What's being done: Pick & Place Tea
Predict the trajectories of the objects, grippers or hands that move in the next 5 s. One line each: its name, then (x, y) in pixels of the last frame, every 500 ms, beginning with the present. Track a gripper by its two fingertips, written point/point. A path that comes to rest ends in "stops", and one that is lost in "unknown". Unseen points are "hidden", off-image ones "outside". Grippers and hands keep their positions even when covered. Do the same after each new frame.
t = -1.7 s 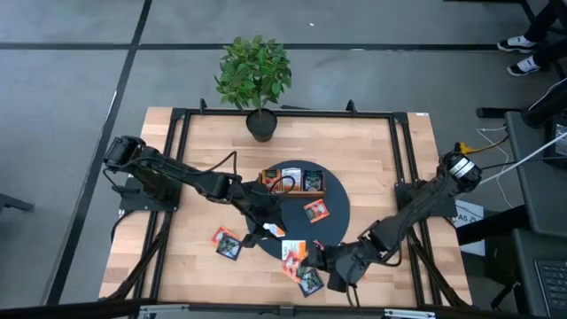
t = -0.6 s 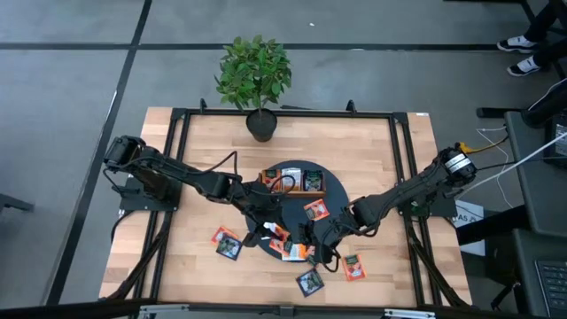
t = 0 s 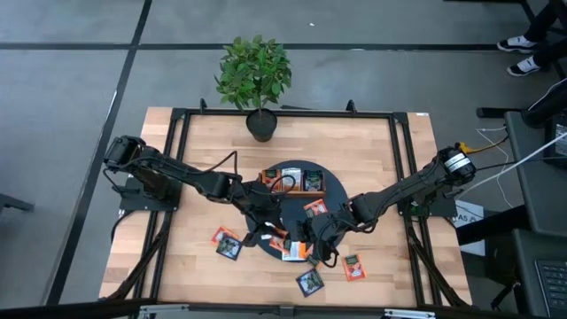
orange tea packet: (280, 240) (280, 239) (278, 234) (275, 224) (278, 203) (273, 188) (272, 188) (271, 191) stops
robot's left gripper: (286, 234)/(283, 238) (283, 237)/(283, 237) (279, 231)/(279, 231) (274, 222)/(274, 222) (276, 200)/(276, 200) (271, 181)/(271, 181) (271, 183)/(271, 183) (265, 191)/(265, 191) (264, 192)/(264, 192) (264, 191)/(264, 192) (272, 192)/(272, 192)
robot's right gripper: (286, 237)/(286, 237) (286, 238)/(284, 237) (287, 228)/(282, 226) (297, 220)/(292, 216) (301, 223)/(301, 223) (303, 224)/(303, 224) (296, 221)/(296, 221) (289, 206)/(289, 205) (284, 197)/(285, 196) (281, 203)/(284, 190) (280, 200)/(283, 185)

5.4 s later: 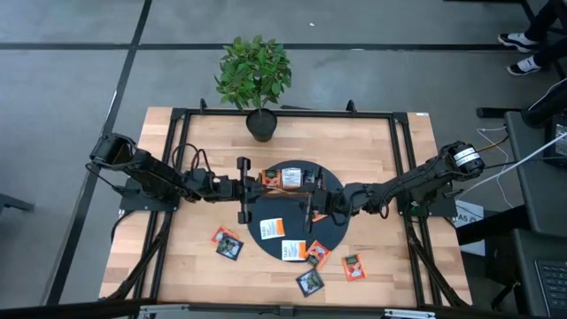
orange tea packet: (278, 191) (280, 192) (279, 195) (278, 201) (277, 203) (277, 204) (278, 204) (278, 205) (278, 206) (277, 196) (274, 183)
robot's left gripper: (274, 188)/(274, 188) (275, 190)/(275, 192) (272, 187)/(273, 199) (277, 192)/(276, 204) (277, 198)/(276, 210) (274, 199)/(274, 207) (274, 200)/(274, 206) (274, 203)/(274, 203) (274, 203)/(274, 203) (274, 194)/(274, 194) (271, 181)/(271, 181)
robot's right gripper: (281, 196)/(282, 191) (281, 194)/(281, 193) (281, 194)/(281, 194) (281, 202)/(281, 202) (282, 203)/(282, 203) (282, 204)/(282, 204) (283, 204)/(283, 204) (283, 204)/(283, 204) (283, 208)/(283, 199) (290, 200)/(293, 187) (295, 201)/(296, 196)

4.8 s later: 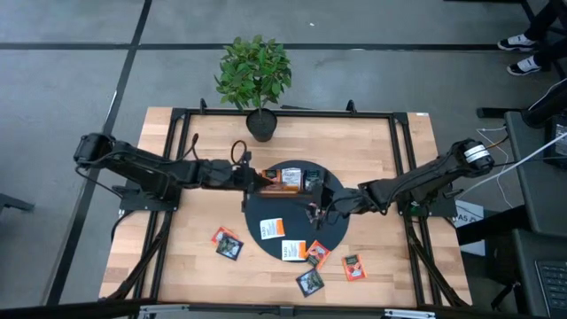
robot's left gripper: (274, 183)/(274, 183) (268, 175)/(268, 175) (270, 178)/(270, 178) (271, 180)/(271, 180) (271, 179)/(271, 180) (271, 171)/(271, 176) (266, 169)/(267, 175) (263, 187)/(263, 193) (257, 206)/(257, 213) (246, 222)/(246, 228) (227, 237)/(228, 243)
robot's right gripper: (295, 203)/(296, 194) (296, 198)/(296, 197) (296, 200)/(296, 198) (296, 200)/(296, 198) (296, 200)/(296, 198) (296, 200)/(296, 198) (296, 200)/(296, 198) (296, 200)/(296, 198) (298, 209)/(298, 207) stops

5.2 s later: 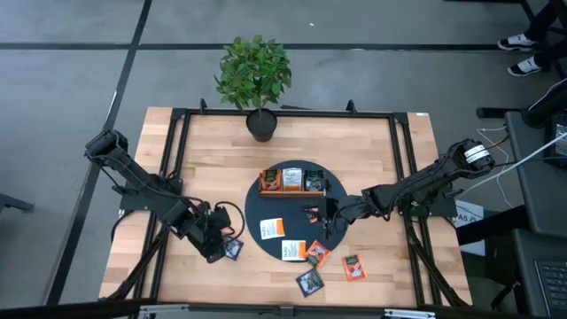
robot's left gripper: (222, 234)/(223, 239) (215, 233)/(218, 238) (210, 233)/(211, 237) (217, 231)/(220, 236) (219, 238)/(224, 244) (219, 240)/(225, 246) (220, 243)/(226, 249) (223, 245)/(228, 251) stops

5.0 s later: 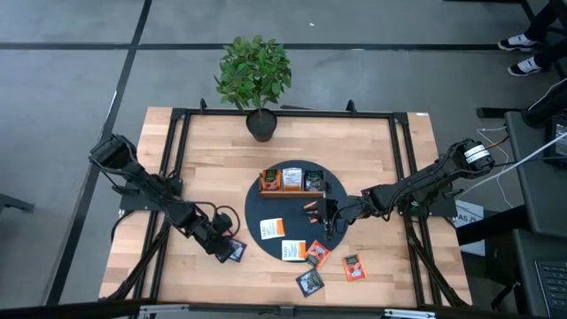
dark tea packet: (234, 250) (234, 251) (236, 250) (237, 249) (244, 232) (253, 219) (267, 212) (285, 210) (292, 209) stops
robot's left gripper: (224, 246)/(229, 252) (224, 248)/(226, 251) (228, 246)/(228, 246) (230, 246)/(230, 246) (239, 232)/(239, 232) (246, 217)/(246, 217) (261, 210)/(261, 210) (277, 208)/(277, 208) (282, 204)/(282, 204) stops
robot's right gripper: (301, 214)/(301, 212) (301, 214)/(301, 212) (301, 214)/(301, 212) (301, 214)/(301, 212) (300, 213)/(300, 211) (295, 217)/(294, 214) (294, 218)/(293, 213) (292, 216)/(292, 204) (295, 216)/(295, 203) (291, 211)/(292, 198) (291, 207)/(291, 201)

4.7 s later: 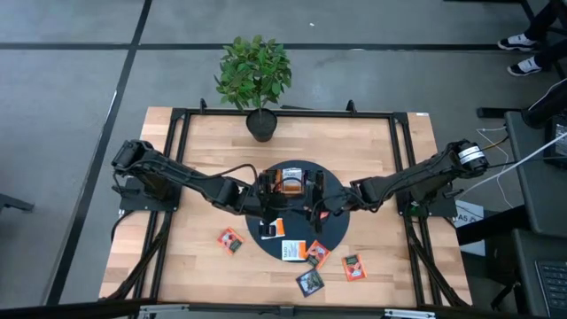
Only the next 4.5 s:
dark tea packet: (294, 208) (294, 208) (294, 207) (294, 205) (307, 195) (316, 186) (316, 181) (314, 179) stops
robot's left gripper: (285, 204)/(285, 204) (285, 203)/(285, 203) (286, 204)/(286, 204) (280, 203)/(279, 210) (263, 204)/(263, 204) stops
robot's right gripper: (291, 210)/(291, 199) (291, 206)/(291, 203) (291, 204)/(291, 204) (292, 204)/(292, 204) (304, 195)/(304, 194) (315, 185)/(315, 185) (323, 181)/(323, 181) (318, 177)/(318, 177) stops

